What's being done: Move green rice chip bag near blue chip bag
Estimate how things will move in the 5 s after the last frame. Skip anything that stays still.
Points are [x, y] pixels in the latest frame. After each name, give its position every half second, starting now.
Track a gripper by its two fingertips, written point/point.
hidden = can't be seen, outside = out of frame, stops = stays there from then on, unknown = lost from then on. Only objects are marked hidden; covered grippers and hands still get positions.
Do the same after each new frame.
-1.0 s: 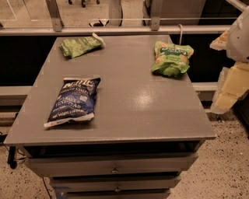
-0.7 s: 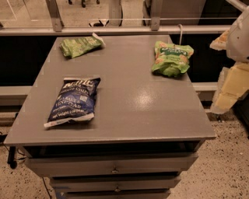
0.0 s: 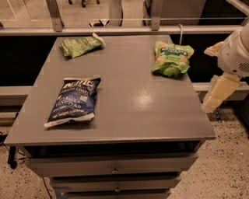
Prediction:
green rice chip bag: [172, 59] [172, 59] [172, 59] [172, 59] [172, 59] [170, 58] [167, 58] [157, 55] [136, 54] [117, 66] [103, 72]
robot gripper: [205, 52]/[205, 110] [202, 50]/[198, 102] [200, 47]/[192, 94] [198, 45]/[185, 85] [191, 44]/[174, 76] [182, 51]/[169, 73] [176, 53]/[165, 70] [165, 52]/[157, 66] [146, 51]/[142, 68] [129, 61]/[126, 77] [116, 67]/[116, 85]

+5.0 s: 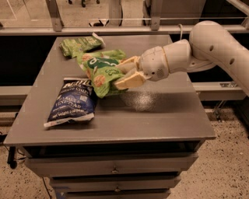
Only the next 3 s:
green rice chip bag: [103, 72] [95, 78] [89, 82] [93, 85] [98, 91] stops
robot gripper: [116, 67]/[116, 85] [110, 71]/[108, 90] [104, 75]/[104, 94] [108, 75]/[109, 99] [114, 71]/[120, 108] [126, 66]/[130, 111] [139, 66]/[141, 110]

